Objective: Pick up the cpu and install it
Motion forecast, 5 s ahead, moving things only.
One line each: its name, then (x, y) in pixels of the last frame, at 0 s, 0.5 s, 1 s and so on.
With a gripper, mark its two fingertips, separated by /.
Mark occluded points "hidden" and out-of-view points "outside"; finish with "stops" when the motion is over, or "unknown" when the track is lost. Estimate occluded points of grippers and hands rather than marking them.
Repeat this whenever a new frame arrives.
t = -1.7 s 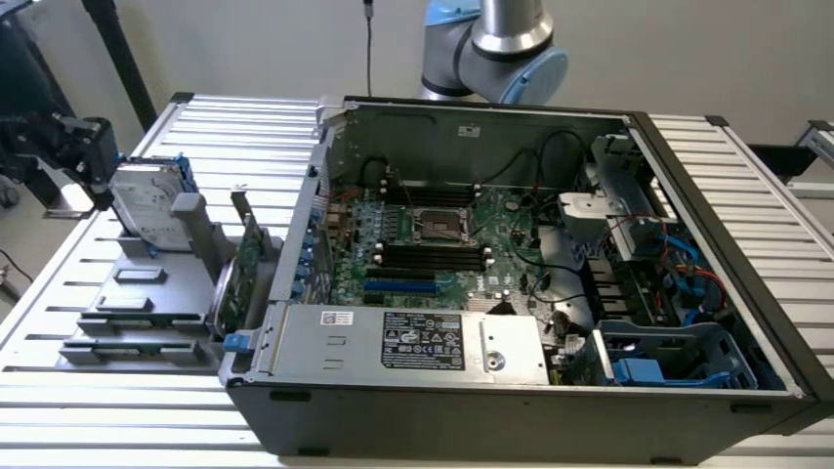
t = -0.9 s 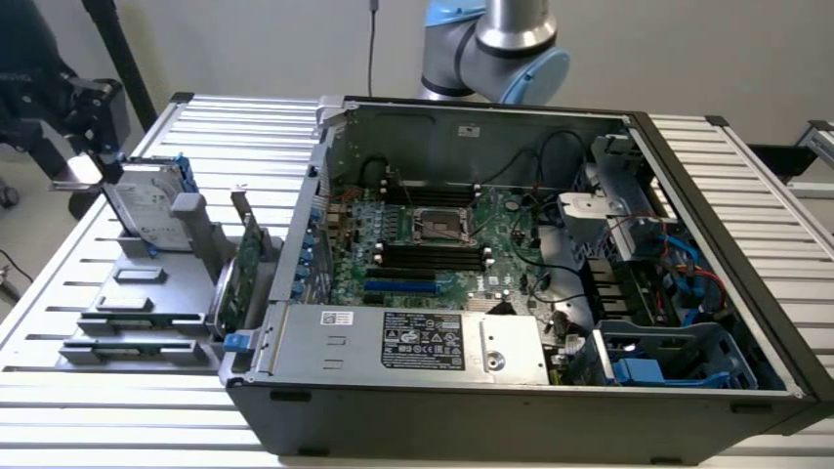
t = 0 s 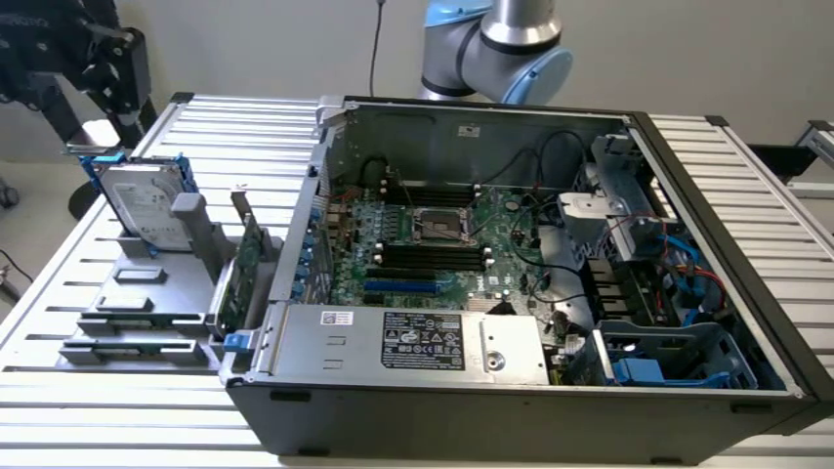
square silver CPU: (96, 135) (118, 127) (139, 119) (166, 117) (194, 117) (221, 118) (249, 118) (275, 119) (301, 118) (328, 117) (350, 112)
gripper: (132, 147)/(81, 144) (150, 130)/(98, 128) (173, 123)/(120, 121) (199, 123)/(146, 120) (225, 123)/(173, 121) (251, 124)/(199, 121) (277, 124)/(225, 122) (302, 125)/(251, 122) (328, 125)/(277, 122) (353, 124)/(303, 122) (376, 121)/(327, 119)

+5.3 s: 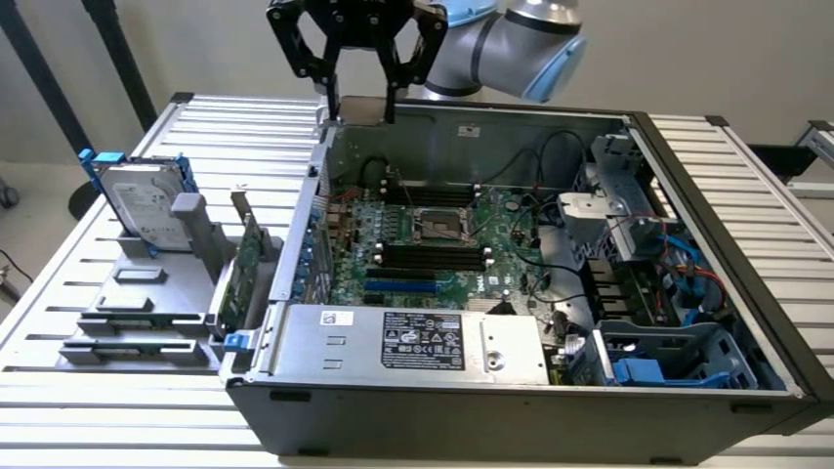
square silver CPU: (362, 109) (377, 108) (391, 106) (405, 105) (417, 110) (429, 117) (441, 125) (446, 131) (445, 135) (444, 139) (443, 143)
gripper: (385, 119)/(338, 116) (399, 116)/(354, 113) (411, 113)/(367, 111) (423, 112)/(381, 110) (440, 116)/(400, 114) (454, 124)/(415, 122) (462, 131)/(423, 129) (465, 138)/(427, 136) (464, 143)/(426, 141) (462, 146)/(425, 145) (461, 150)/(425, 148)

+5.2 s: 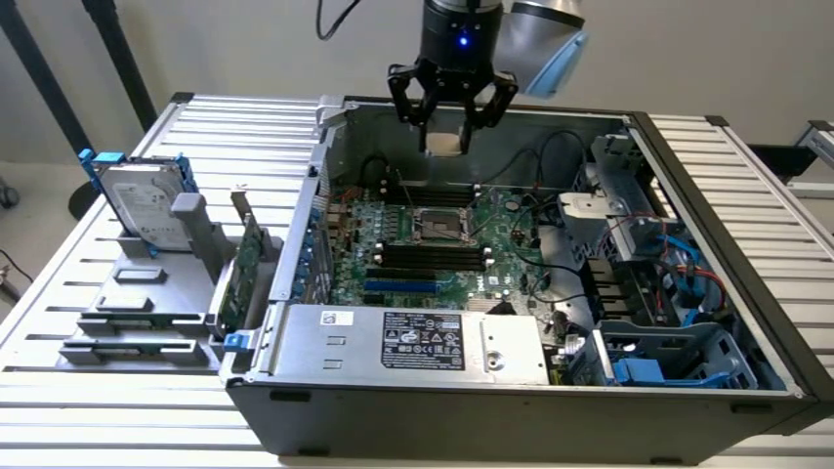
square silver CPU: (443, 145) (445, 149) (446, 153) (447, 155) (447, 155) (447, 155) (447, 157) (447, 159) (447, 161) stops
gripper: (461, 151)/(425, 150) (462, 156)/(427, 154) (464, 161)/(429, 160) (464, 162)/(429, 161) (464, 162)/(429, 161) (464, 162)/(429, 161) (464, 164)/(430, 161) (465, 167)/(430, 162) (465, 170)/(431, 163) (465, 173)/(432, 165) (465, 177)/(433, 167)

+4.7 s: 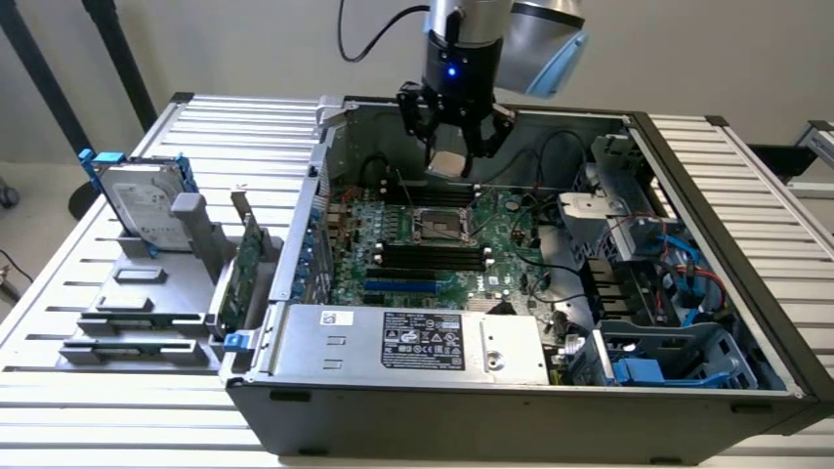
square silver CPU: (447, 165) (447, 168) (447, 170) (447, 173) (447, 176) (447, 177) (447, 180) (447, 183) (447, 185) stops
gripper: (465, 175)/(432, 166) (465, 178)/(433, 168) (465, 182)/(435, 169) (464, 185)/(436, 171) (464, 188)/(437, 173) (463, 191)/(439, 175) (463, 194)/(440, 176) (461, 197)/(442, 178) (460, 200)/(443, 180) stops

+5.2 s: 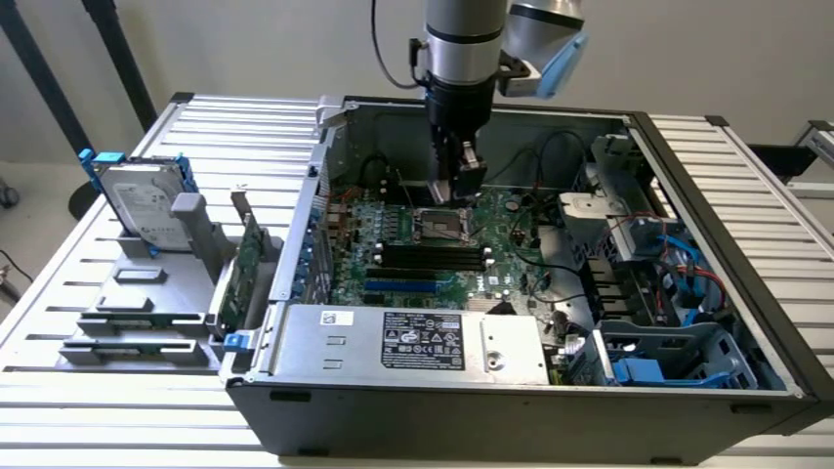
square silver CPU: (447, 190) (447, 193) (447, 195) (445, 197) (443, 201) (443, 204) (442, 207) (442, 210) stops
gripper: (457, 207)/(447, 186) (456, 211)/(448, 189) (454, 214)/(450, 192) (452, 216)/(449, 194) (447, 217)/(445, 195) (446, 220)/(444, 198) (446, 224)/(444, 202) (445, 228)/(443, 206) stops

